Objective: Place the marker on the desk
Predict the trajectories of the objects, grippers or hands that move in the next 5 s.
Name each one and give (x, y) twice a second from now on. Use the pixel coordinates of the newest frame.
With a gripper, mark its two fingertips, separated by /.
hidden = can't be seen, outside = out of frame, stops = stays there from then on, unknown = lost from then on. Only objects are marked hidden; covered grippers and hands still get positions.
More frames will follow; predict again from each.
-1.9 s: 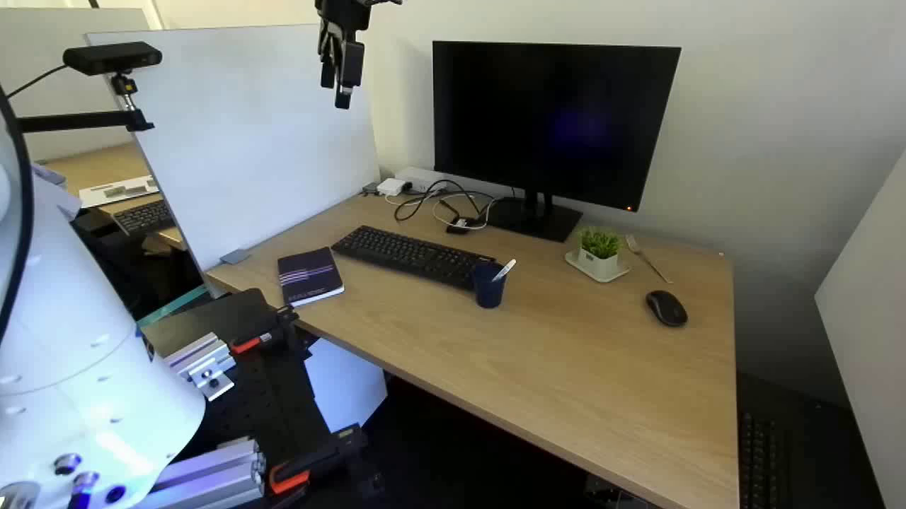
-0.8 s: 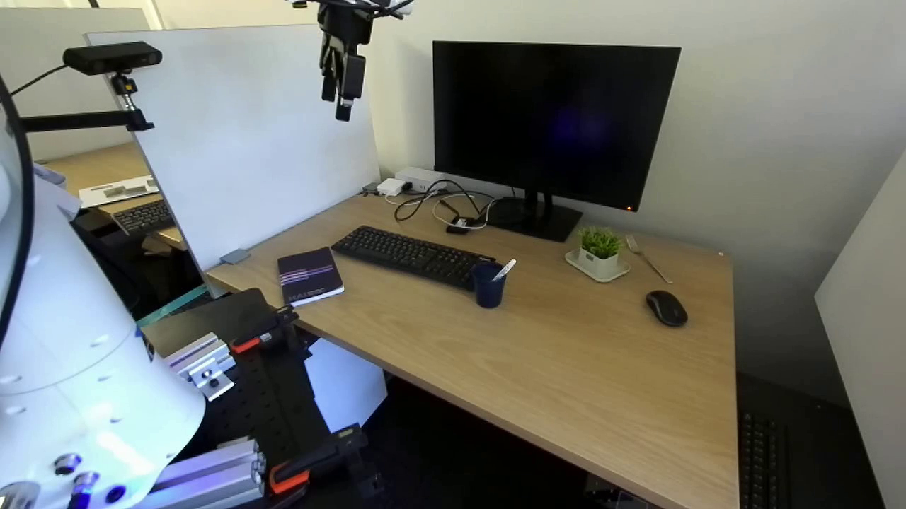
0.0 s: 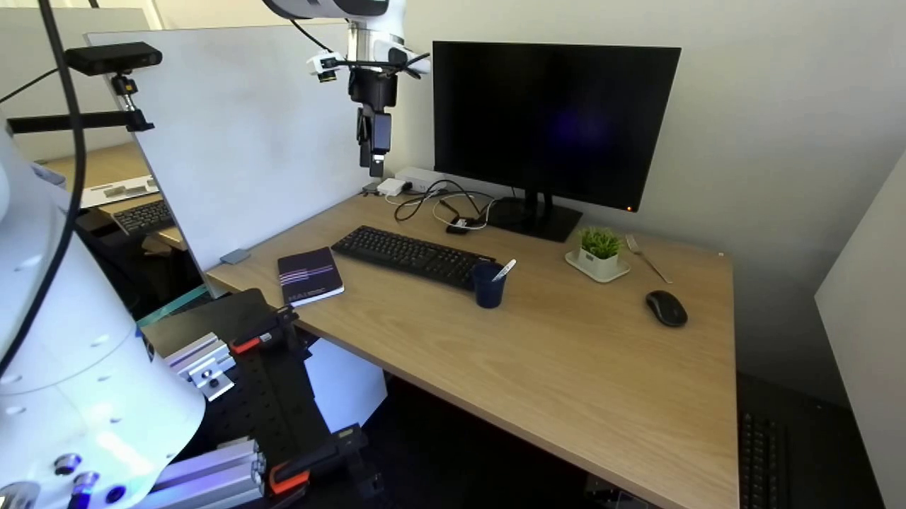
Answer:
gripper: (378, 176)/(367, 167) (405, 198)/(395, 190) (451, 216)/(442, 207) (476, 234)/(466, 227) (496, 254)/(490, 247) (499, 255)/(498, 250) (504, 251)/(505, 247) (510, 259)/(511, 254) (515, 265)/(515, 260) (511, 270)/(511, 265) (513, 272)/(513, 269)

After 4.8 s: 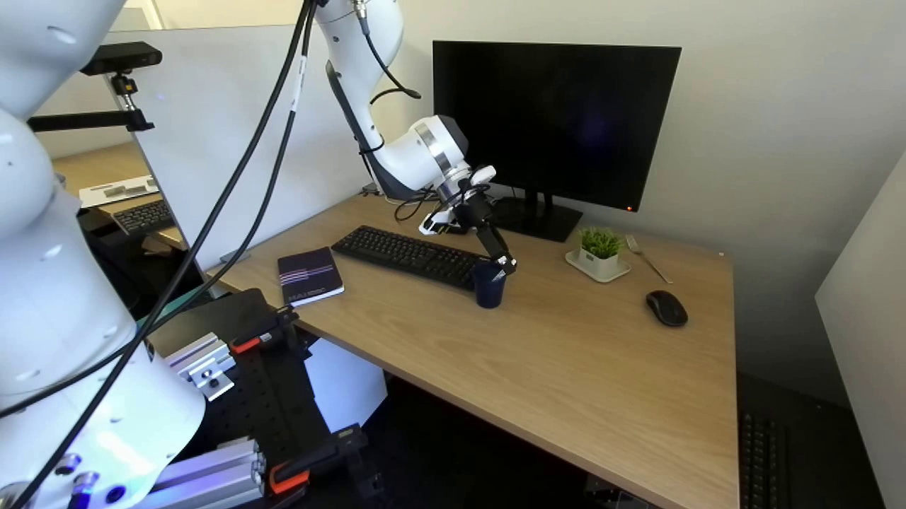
white marker with black cap: (497, 279) (492, 288) (495, 267) (500, 245) (497, 220) (440, 182) (378, 181) (337, 193) (344, 228) (356, 256) (373, 265)
gripper: (512, 271)/(512, 268) (515, 271)/(515, 270) (518, 270)/(518, 270) (527, 251)/(527, 251) (526, 194)/(527, 194) (469, 161)/(468, 161) (412, 168)/(410, 166) (368, 180)/(365, 179) (345, 211)/(341, 210) (389, 249)/(385, 247) (398, 255)/(394, 254)

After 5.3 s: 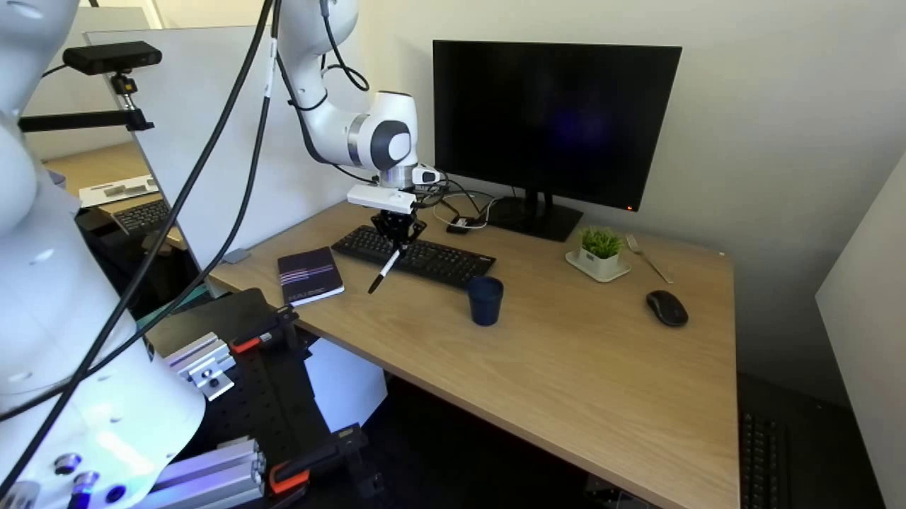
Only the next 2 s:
white marker with black cap: (384, 271) (385, 279) (384, 285) (389, 292) (395, 296)
gripper: (403, 256)/(398, 256) (405, 262)/(401, 261) (402, 269)/(398, 268) (405, 272)/(401, 271) (417, 273)/(397, 268)

